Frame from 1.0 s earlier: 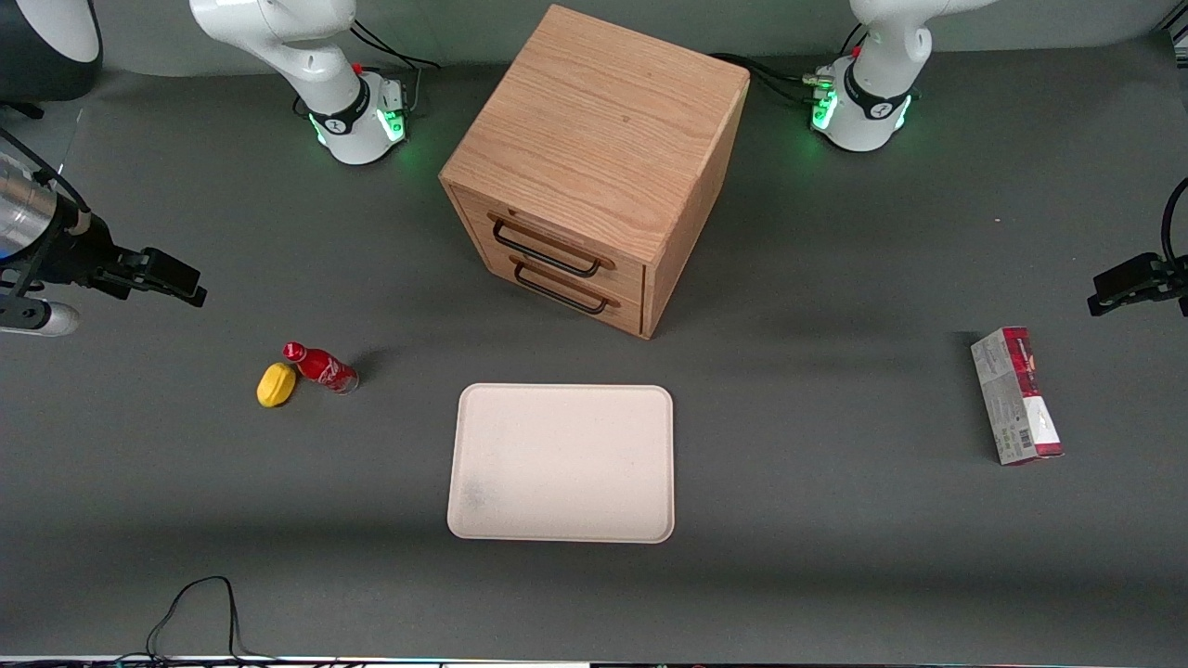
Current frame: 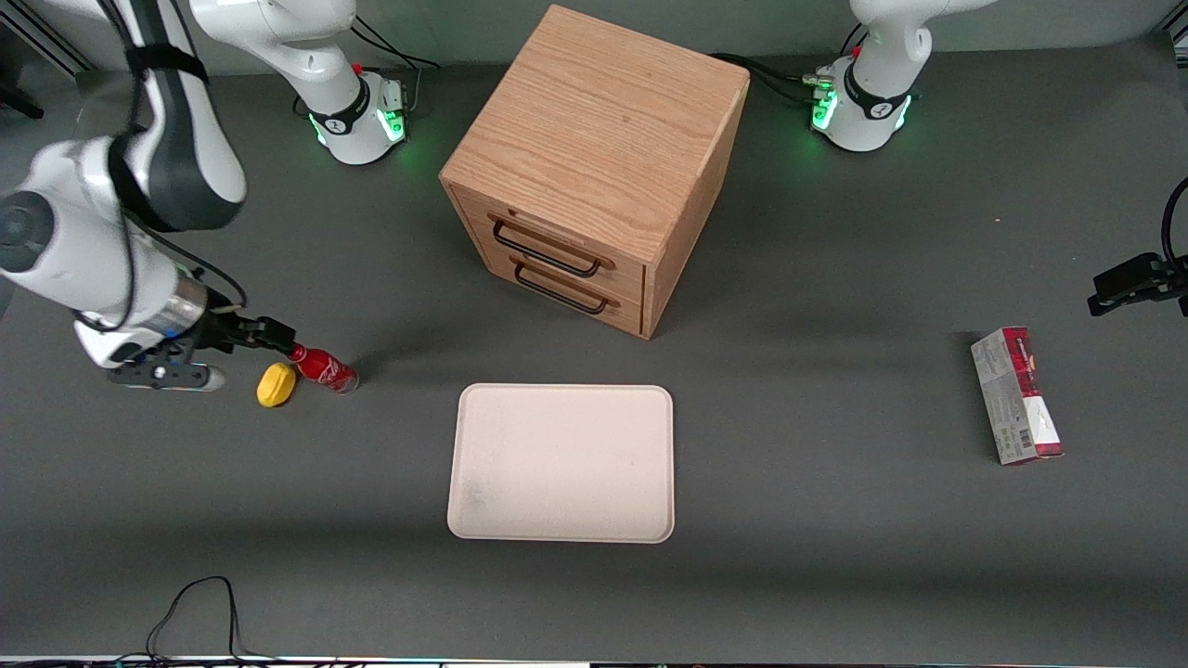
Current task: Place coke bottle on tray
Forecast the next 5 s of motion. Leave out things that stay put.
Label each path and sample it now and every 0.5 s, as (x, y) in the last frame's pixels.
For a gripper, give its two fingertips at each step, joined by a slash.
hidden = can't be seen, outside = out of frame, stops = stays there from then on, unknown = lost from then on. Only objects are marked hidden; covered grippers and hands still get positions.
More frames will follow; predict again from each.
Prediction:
red coke bottle: (323, 367) (323, 367) (323, 367) (323, 367) (308, 380) (286, 377) (341, 405) (431, 458) (471, 487) (479, 495) (479, 495)
gripper: (233, 347)/(290, 350) (280, 353)/(330, 354) (282, 353)/(329, 353) (298, 357)/(315, 357) (276, 367)/(294, 367) (211, 356)/(233, 357) (292, 383)/(315, 385) (420, 454)/(441, 455) (456, 485)/(475, 485) (441, 490)/(484, 492) (394, 503)/(456, 508)

